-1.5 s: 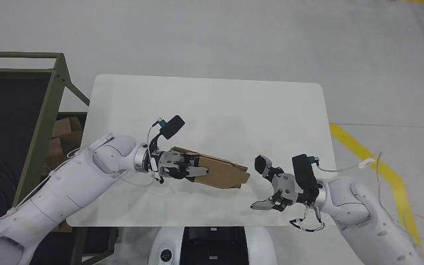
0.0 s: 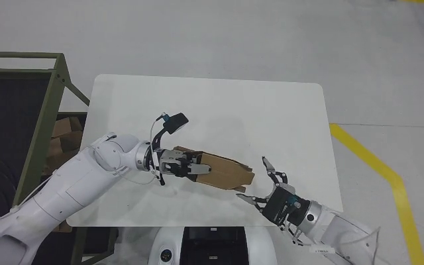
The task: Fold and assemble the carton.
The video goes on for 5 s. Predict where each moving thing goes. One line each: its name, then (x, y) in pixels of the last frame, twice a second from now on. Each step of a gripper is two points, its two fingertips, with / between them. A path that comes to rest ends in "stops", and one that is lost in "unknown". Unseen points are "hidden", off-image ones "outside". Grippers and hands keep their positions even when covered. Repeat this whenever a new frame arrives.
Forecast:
brown cardboard carton: (215, 169) (216, 171) (217, 173) (215, 170) (216, 170) (217, 171) (216, 170) (213, 168) (209, 165) (208, 164) (213, 164)
right gripper: (236, 194)/(263, 156) (235, 191)/(249, 165) (233, 193)/(240, 171) (231, 196)/(240, 176) (229, 199)/(243, 180) (228, 194)/(241, 178) (232, 194)/(243, 178) (230, 190)/(238, 176) (219, 180)/(226, 168) (216, 181)/(224, 168) (237, 196)/(249, 176)

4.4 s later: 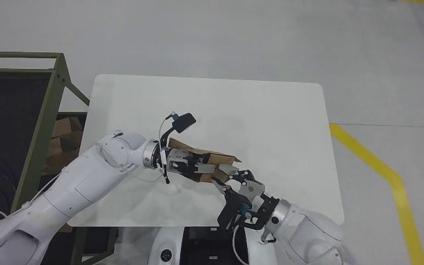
brown cardboard carton: (207, 164) (212, 164) (217, 164) stops
left gripper: (216, 169)/(213, 166) (217, 166)/(214, 165) (218, 164)/(215, 164) (217, 162)/(214, 163) (217, 161)/(213, 162) (216, 160)/(213, 162) (216, 161)/(213, 163) stops
right gripper: (212, 178)/(219, 166) (233, 193)/(244, 174) (254, 208)/(268, 182) (253, 205)/(268, 180) (247, 198)/(261, 175) (242, 191)/(255, 170) (241, 186)/(250, 165) (235, 186)/(245, 167) (233, 184)/(240, 167) stops

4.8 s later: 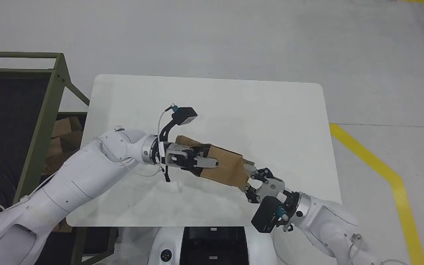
brown cardboard carton: (217, 163) (218, 165) (220, 166) (222, 168) (220, 164) (215, 157) (213, 155) (213, 154) stops
left gripper: (218, 164)/(215, 164) (219, 163)/(215, 164) (220, 165)/(217, 166) (220, 168)/(217, 168) (216, 166)/(214, 162) (212, 161)/(211, 153) (212, 161)/(210, 151) (212, 160)/(211, 150) stops
right gripper: (237, 182)/(240, 164) (233, 183)/(238, 166) (230, 184)/(235, 166) (228, 184)/(233, 165) (235, 185)/(241, 164) (251, 191)/(266, 160) (254, 200)/(281, 156) (250, 207)/(279, 156) (242, 196)/(273, 149) (239, 179)/(273, 140) (245, 172)/(276, 137)

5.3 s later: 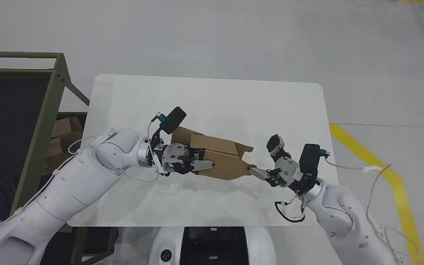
right gripper: (248, 169)/(273, 136) (245, 168)/(263, 136) (240, 163)/(251, 138) (237, 160)/(243, 145) (237, 165)/(244, 150) (233, 169)/(240, 154) (233, 170)/(238, 154) (231, 172)/(235, 156) (230, 173)/(234, 157) (232, 174)/(236, 157) (244, 175)/(247, 154)

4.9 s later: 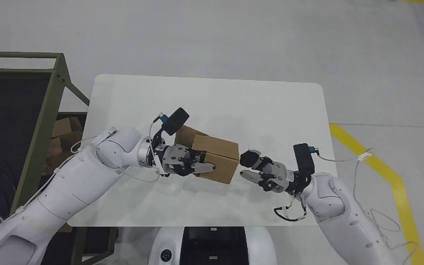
brown cardboard carton: (211, 156) (209, 154) (211, 148) (207, 150) (201, 163) (196, 161) (191, 157) (189, 157) (191, 159) (195, 160) (196, 159)
left gripper: (215, 168)/(213, 150) (213, 166)/(211, 148) (217, 159)/(212, 142) (210, 165)/(207, 144) (206, 181)/(205, 159) (203, 179)/(202, 158) (196, 175)/(196, 154) (191, 175)/(193, 154) (191, 178)/(195, 157) (193, 178)/(198, 157) (195, 178)/(199, 155)
right gripper: (240, 173)/(242, 155) (259, 182)/(266, 150) (260, 186)/(270, 148) stops

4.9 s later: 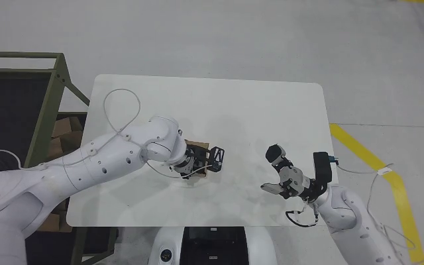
left gripper: (195, 177)/(199, 156) (197, 182)/(201, 151) (200, 184)/(203, 145) (195, 170)/(191, 134) (177, 166)/(166, 130) (174, 168)/(161, 134) (179, 165)/(166, 138) (187, 160)/(174, 142) (191, 158)/(179, 143) (193, 158)/(181, 144) (193, 159)/(182, 145)
right gripper: (260, 187)/(270, 148) (260, 187)/(270, 148) (258, 185)/(269, 147) (240, 180)/(256, 144) (224, 179)/(243, 142) (221, 175)/(242, 141) (217, 169)/(238, 141) (213, 162)/(232, 142) (209, 160)/(227, 142) (207, 161)/(223, 142) (203, 161)/(218, 142)

